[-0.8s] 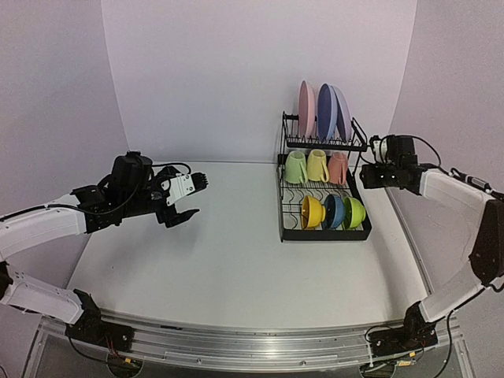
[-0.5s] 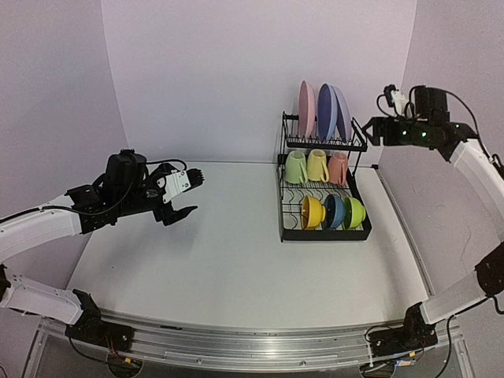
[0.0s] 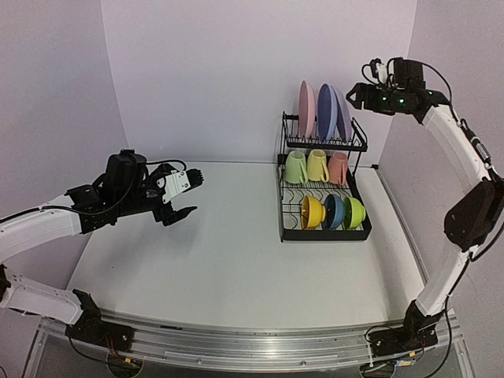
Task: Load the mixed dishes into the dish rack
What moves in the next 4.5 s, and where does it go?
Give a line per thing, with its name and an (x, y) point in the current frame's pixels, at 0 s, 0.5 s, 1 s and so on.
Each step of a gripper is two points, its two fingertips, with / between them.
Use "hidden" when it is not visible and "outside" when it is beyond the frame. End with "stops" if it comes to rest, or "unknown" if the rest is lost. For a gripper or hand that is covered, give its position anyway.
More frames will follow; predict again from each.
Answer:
robot's right gripper: (347, 97)/(369, 101) (341, 102)/(362, 105) (342, 110)/(361, 112) (340, 109)/(359, 113) (336, 110)/(358, 112) (334, 113)/(356, 113) (344, 107)/(361, 110) (348, 109)/(364, 115) (342, 110)/(364, 118) (350, 102)/(376, 112)

